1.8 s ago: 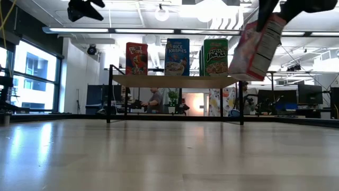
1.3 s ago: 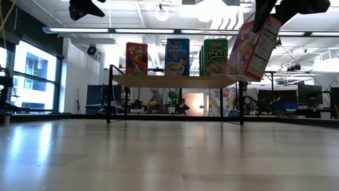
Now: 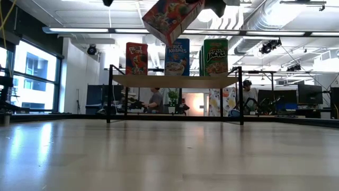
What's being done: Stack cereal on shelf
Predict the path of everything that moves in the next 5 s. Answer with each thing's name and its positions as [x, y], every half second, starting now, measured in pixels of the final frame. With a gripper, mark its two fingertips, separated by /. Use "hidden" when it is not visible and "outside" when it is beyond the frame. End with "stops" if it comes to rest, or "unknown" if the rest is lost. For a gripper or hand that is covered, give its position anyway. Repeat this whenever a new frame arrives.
red Froot Loops cereal box: [176, 11] [178, 29] [186, 64] [198, 89] [202, 98] [203, 98] stops
robot's right gripper: [188, 4]/[189, 11] [189, 7]/[189, 14] [197, 50]/[197, 54] [205, 74]/[204, 76] [207, 83]/[206, 84] [209, 83]/[208, 85] [210, 82]/[208, 85] [209, 33]/[208, 40] [238, 3]/[236, 15] [270, 10]/[262, 24] [280, 14]/[266, 29]

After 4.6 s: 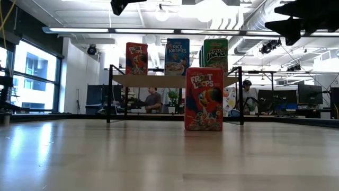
robot's left gripper: outside outside outside outside outside outside outside [188, 17]/[189, 2] [196, 53]/[199, 39] [201, 71]/[206, 60] [199, 75]/[205, 67]
robot's right gripper: [273, 11]/[264, 25] [280, 17]/[266, 31] [273, 29]/[262, 43] [271, 38]/[262, 53] stops

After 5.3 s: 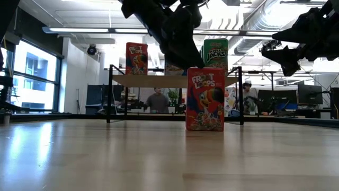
red Froot Loops cereal box: [206, 99] [206, 99] [205, 99] [204, 98] [173, 57] [140, 34] [137, 41] [136, 51] [135, 55] stops
robot's left gripper: [199, 75]/[204, 69] [199, 79]/[205, 74] [201, 82]/[206, 77] [202, 81]/[205, 77] [177, 46]/[177, 40] [142, 22]/[142, 17] [138, 30]/[137, 27] [136, 38]/[135, 36] [135, 43]/[135, 41] stops

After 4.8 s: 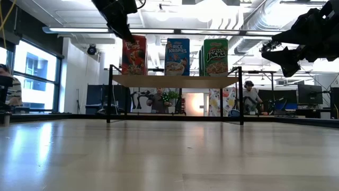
robot's left gripper: [134, 45]/[134, 43] [133, 46]/[133, 43] [134, 43]/[134, 40] [133, 33]/[132, 30] outside outside [79, 21]/[69, 8] [77, 45]/[67, 35] [80, 58]/[72, 52] stops

